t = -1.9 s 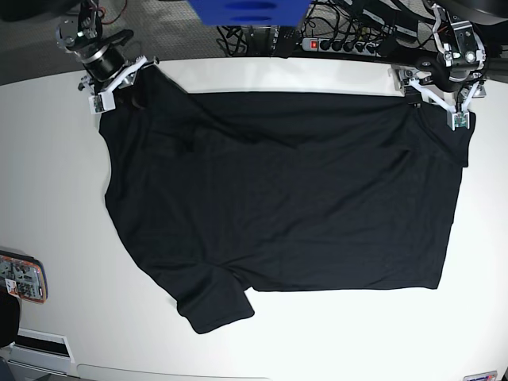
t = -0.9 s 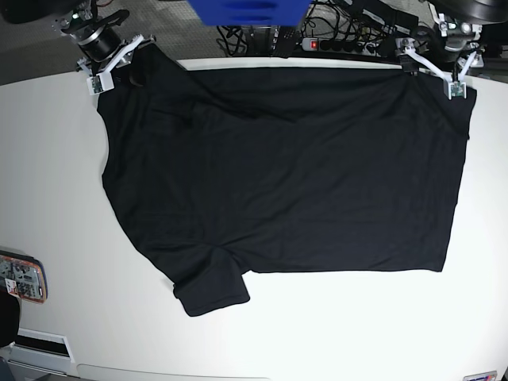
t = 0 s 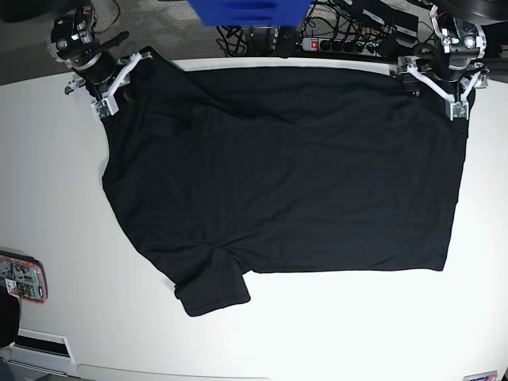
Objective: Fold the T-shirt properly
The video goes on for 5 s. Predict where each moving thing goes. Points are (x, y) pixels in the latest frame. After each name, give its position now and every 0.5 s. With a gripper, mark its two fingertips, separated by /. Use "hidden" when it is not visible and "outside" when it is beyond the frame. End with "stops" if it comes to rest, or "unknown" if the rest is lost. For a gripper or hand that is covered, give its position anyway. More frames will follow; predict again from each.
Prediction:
robot's left gripper: (457, 99)/(417, 102) (462, 126)/(420, 128) (471, 169)/(427, 161) (460, 185)/(415, 179) (448, 220)/(403, 212) (459, 255)/(417, 256) (466, 280)/(429, 276) (453, 243)/(421, 239) (476, 245)/(444, 248) (452, 242)/(420, 239) (438, 244)/(436, 244)
robot's right gripper: (124, 90)/(118, 92) (108, 107)/(101, 110) (111, 168)/(104, 172) (106, 166)/(89, 177) (123, 206)/(91, 223) (133, 285)/(100, 305) (162, 267)/(133, 290) (166, 247)/(137, 272) (172, 219)/(144, 245) stops

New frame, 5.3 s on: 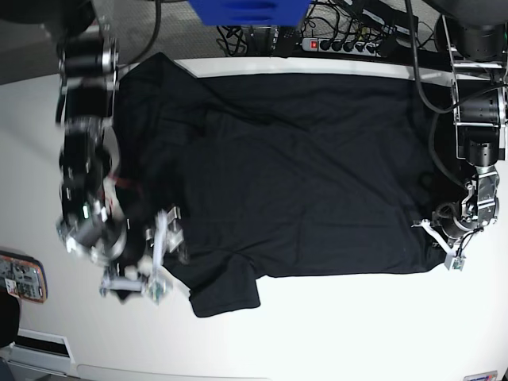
robot's left gripper: (429, 246)/(428, 246) (419, 241)/(418, 240) (410, 241)/(409, 241) (409, 241)/(408, 241) (406, 237)/(404, 237) stops
robot's right gripper: (172, 248)/(144, 272) (209, 244)/(188, 266) (208, 255)/(185, 275) (197, 258)/(173, 274) (194, 261)/(169, 275) (176, 254)/(151, 266) (174, 253)/(148, 265) (172, 254)/(146, 266) (172, 276)/(144, 289) (193, 270)/(166, 283) (198, 255)/(171, 266)

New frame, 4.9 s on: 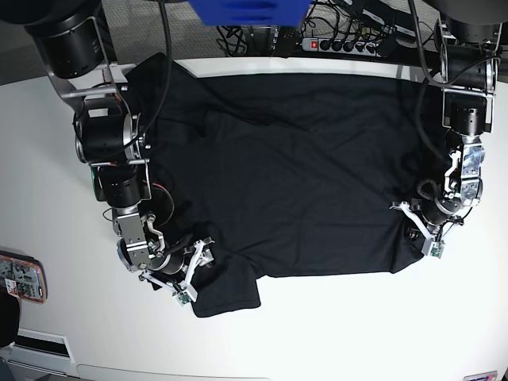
black T-shirt: (279, 176) (280, 176) (283, 177) (279, 180) (269, 184) (270, 172) (268, 170) (261, 161) (251, 152) (247, 146) (247, 144)
robot's left gripper: (405, 236)/(404, 236) (405, 236)/(404, 236) (394, 230)/(393, 230) (410, 230)/(408, 230) (416, 228)/(414, 228) (429, 231)/(427, 231) (429, 223)/(428, 223) (425, 201)/(423, 201) (412, 175)/(411, 175) (411, 165)/(410, 165) (413, 144)/(411, 144)
robot's right gripper: (198, 255)/(172, 266) (185, 260)/(184, 261) (186, 254)/(186, 254) (159, 272)/(158, 272) (156, 227)/(155, 227) (132, 267)/(131, 267) (113, 236)/(112, 237) (104, 221)/(103, 221) (93, 195)/(92, 195) (102, 147)/(101, 147) (102, 142)/(101, 142)

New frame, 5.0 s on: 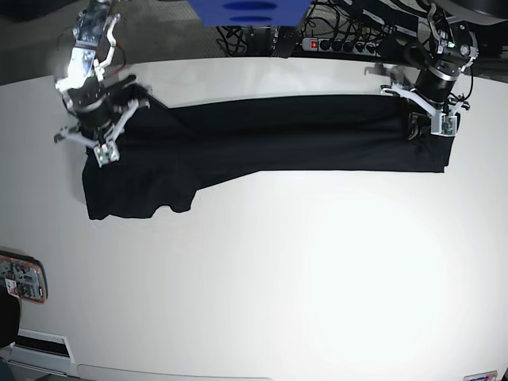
black T-shirt: (247, 144) (250, 139) (250, 139) (249, 140) (249, 140) (254, 145) (257, 148) stops
robot's left gripper: (413, 144)/(411, 144) (413, 126)/(408, 125) (416, 145)/(393, 138) (411, 155)/(387, 147) (392, 158)/(371, 151) (403, 177)/(384, 174) (414, 188)/(392, 181) (474, 165)/(457, 160) (486, 165)/(470, 165) (453, 167)/(438, 168) (441, 157)/(426, 156)
robot's right gripper: (102, 142)/(101, 142) (107, 138)/(102, 139) (107, 150)/(98, 153) (104, 166)/(94, 170) (132, 192)/(121, 196) (132, 191)/(121, 194) (138, 191)/(127, 195) (187, 189)/(178, 196) (256, 142)/(249, 152) stops

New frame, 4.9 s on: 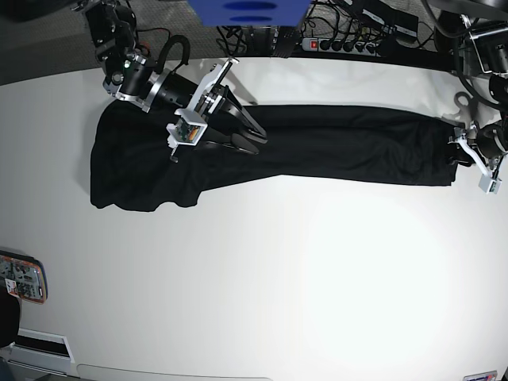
robot's left gripper: (442, 158)/(426, 156) (460, 152)/(445, 152) (494, 138)/(477, 135) (500, 146)/(475, 141) (489, 159)/(466, 158) (466, 162)/(442, 158) (462, 161)/(438, 158) (457, 164)/(433, 157) (472, 164)/(447, 158) (503, 171)/(478, 164) (465, 171)/(441, 170)
robot's right gripper: (255, 139)/(248, 149) (255, 139)/(247, 148) (257, 134)/(250, 143) (256, 134)/(249, 144) (256, 134)/(249, 143) (256, 131)/(248, 140) (256, 134)/(249, 144) (261, 132)/(253, 142) (268, 130)/(260, 139) (271, 129)/(263, 138) (297, 109)/(290, 119)

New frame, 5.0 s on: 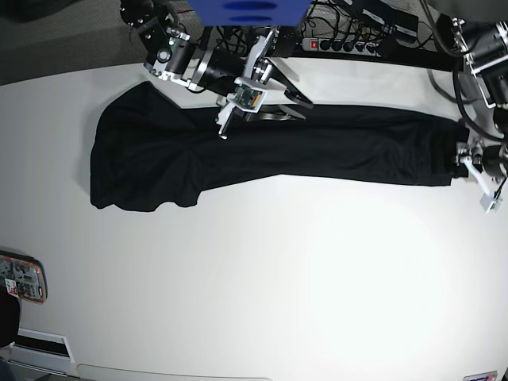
black T-shirt: (258, 148) (257, 148) (252, 148) (247, 148) (230, 151) (219, 156) (212, 156) (206, 155) stops
robot's left gripper: (465, 171)/(441, 170) (447, 172)/(424, 169) (430, 162)/(408, 158) (416, 162)/(414, 161) (378, 209)/(377, 208) (335, 214)/(334, 213) (279, 208)/(277, 207) (260, 196)/(259, 195) (245, 199)/(238, 192) (243, 211)/(236, 198) (333, 235)/(323, 225)
robot's right gripper: (297, 109)/(290, 119) (297, 109)/(291, 119) (296, 111)/(289, 121) (305, 102)/(298, 113) (307, 106)/(302, 117) (275, 142)/(268, 152) (179, 205)/(169, 211) (169, 207)/(158, 212) (169, 206)/(159, 212) (98, 204)/(88, 208) (95, 178)/(68, 191)

